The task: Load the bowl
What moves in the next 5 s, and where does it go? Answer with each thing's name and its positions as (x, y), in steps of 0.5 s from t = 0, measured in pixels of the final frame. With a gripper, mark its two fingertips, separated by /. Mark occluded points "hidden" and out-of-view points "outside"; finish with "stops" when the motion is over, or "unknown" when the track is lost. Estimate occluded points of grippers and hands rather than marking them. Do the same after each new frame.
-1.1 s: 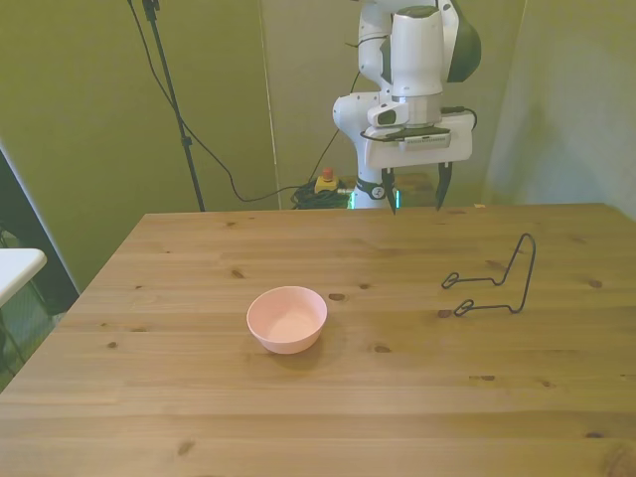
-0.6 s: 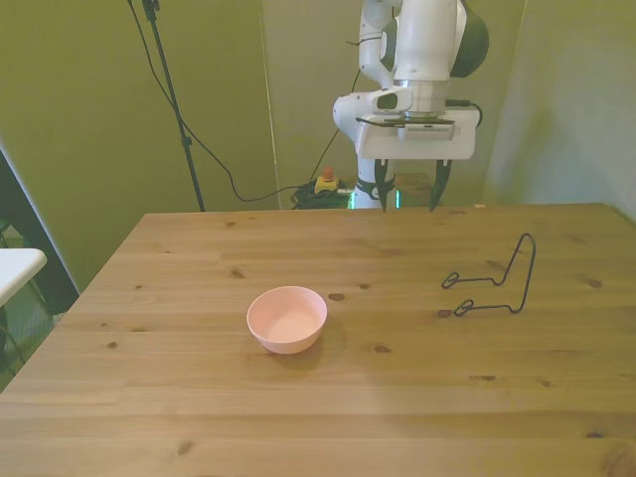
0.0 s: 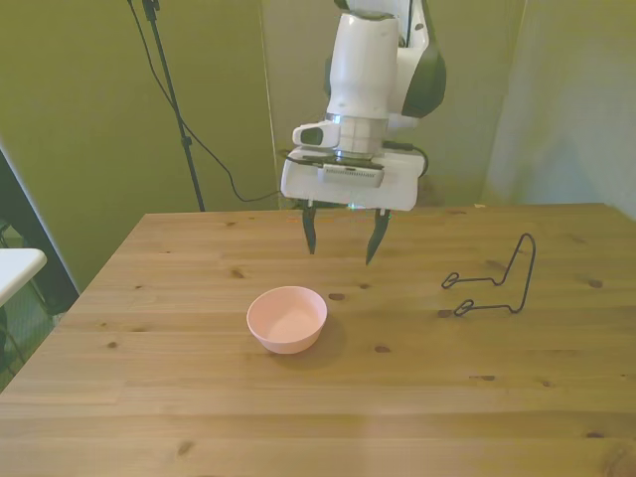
pink bowl: (287, 320) (287, 320) (287, 320) (287, 320) (288, 319) (296, 315) (372, 291) (459, 247) (469, 246) (479, 250) (486, 255)
gripper: (320, 249)/(369, 254) (297, 283)/(346, 291) (301, 309)/(349, 318) (303, 316)/(346, 324) (311, 319)/(334, 324) (324, 321)/(328, 322) (407, 286)/(407, 286) (497, 234)/(497, 234) (496, 222)/(496, 222) (505, 226)/(505, 226) (517, 231)/(517, 231)

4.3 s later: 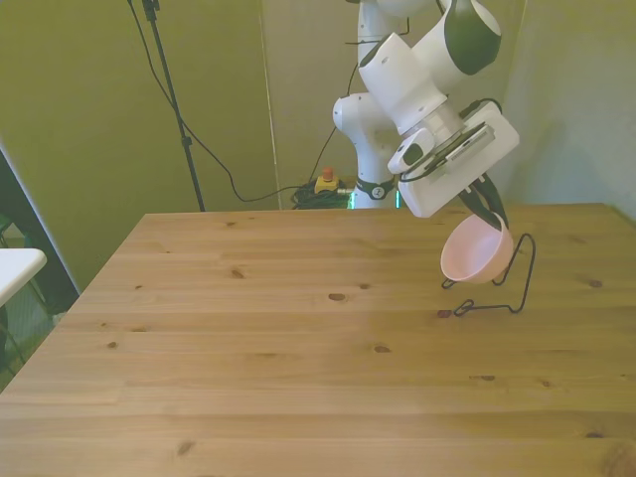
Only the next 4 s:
pink bowl: (477, 248) (484, 254) (492, 259) (498, 263) (500, 264) (498, 268) stops
gripper: (501, 225)/(501, 225) (514, 231)/(514, 231) (514, 232)/(514, 232) (513, 236)/(513, 236) (514, 237)/(514, 237) (511, 239)/(511, 239) (508, 245)/(508, 245) (503, 251)/(510, 239) (488, 226)/(505, 206)

